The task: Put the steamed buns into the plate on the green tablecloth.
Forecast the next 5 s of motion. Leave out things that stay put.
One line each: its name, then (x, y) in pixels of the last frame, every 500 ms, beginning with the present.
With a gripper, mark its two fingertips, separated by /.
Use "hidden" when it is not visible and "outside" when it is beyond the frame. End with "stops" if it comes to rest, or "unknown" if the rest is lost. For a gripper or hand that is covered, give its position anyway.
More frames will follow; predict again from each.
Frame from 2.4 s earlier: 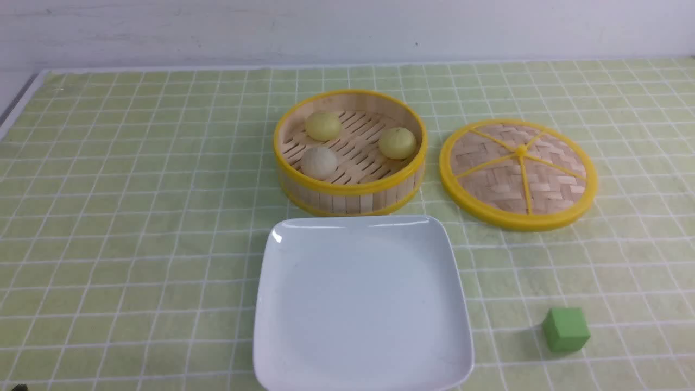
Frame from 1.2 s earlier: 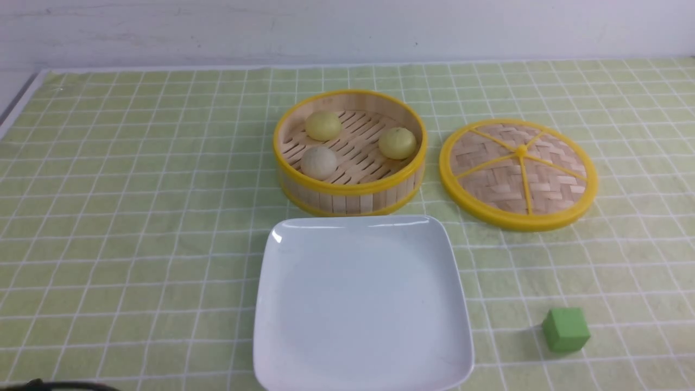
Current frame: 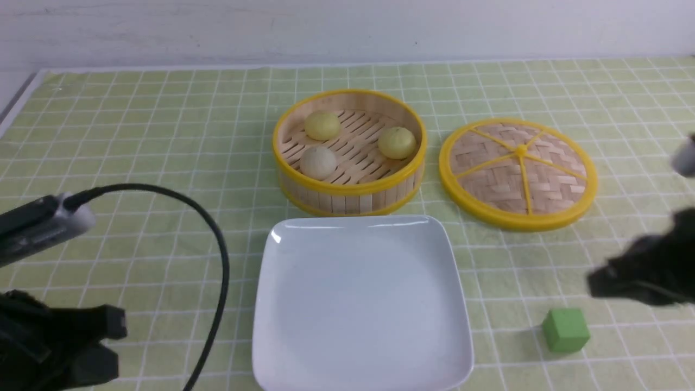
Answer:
yellow steamed bun: (397, 143) (399, 145) (400, 146) (374, 145) (386, 247) (404, 316) stops
white steamed bun: (318, 162) (318, 162) (318, 162) (318, 162) (318, 162) (318, 162) (318, 162) (314, 161) (315, 204) (334, 280) (351, 286)
robot's left gripper: (103, 371)/(104, 371) (126, 349)/(135, 346) (119, 353)/(144, 344) (120, 353)/(145, 344) (122, 352)/(146, 343) (146, 272)/(154, 270) (309, 140)/(332, 139) (314, 161)/(340, 163) (334, 81)/(335, 81) (324, 269)/(345, 271) (330, 132)/(334, 132)
robot's right gripper: (595, 291)/(600, 291) (410, 162)/(435, 152) (382, 147)/(403, 139) (373, 63)/(374, 62) (402, 291)/(411, 284) (487, 198)/(489, 197) (618, 281)/(618, 281) (615, 277)/(615, 277) (619, 274)/(620, 274) (624, 273)/(626, 272) (619, 269)/(622, 268)

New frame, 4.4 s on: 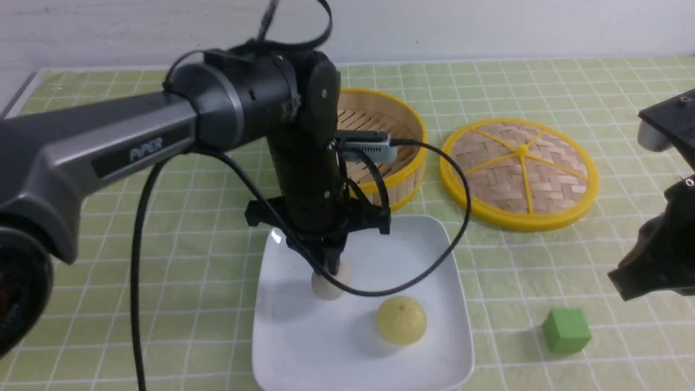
white steamed bun: (330, 279) (347, 285) stops
yellow steamed bun: hidden (320, 124) (323, 123) (323, 129) (326, 97) (325, 153) (320, 300) (321, 313) stops
robot's left gripper: (322, 264)/(332, 264) (326, 156)/(348, 154) (313, 103)/(339, 101) (322, 137)/(333, 137) (309, 54)/(310, 54) (274, 165)/(275, 165) (315, 307)/(319, 308) (290, 251)/(339, 259) (308, 256)/(308, 256) (308, 255)/(308, 255) (264, 223)/(264, 223)
robot's right gripper: (625, 274)/(627, 273) (621, 271)/(624, 270) (613, 263)/(617, 261) (610, 263)/(615, 261) (611, 273)/(618, 269) (610, 282)/(618, 278) (649, 313)/(657, 308) outside outside outside outside

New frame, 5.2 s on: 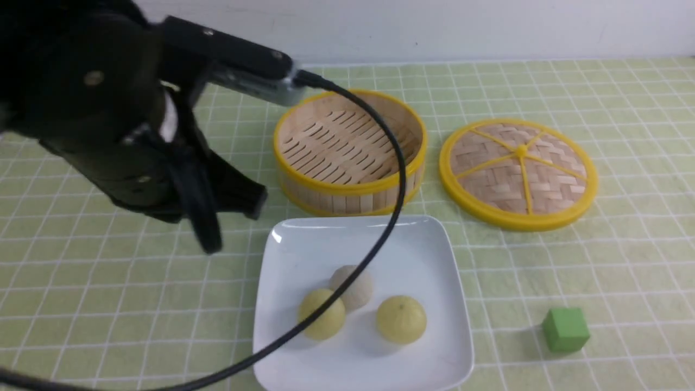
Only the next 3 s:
robot's left gripper: (191, 202)/(191, 203) (174, 230)/(176, 230) (146, 253)/(148, 253) (27, 385)/(32, 385) outside stops

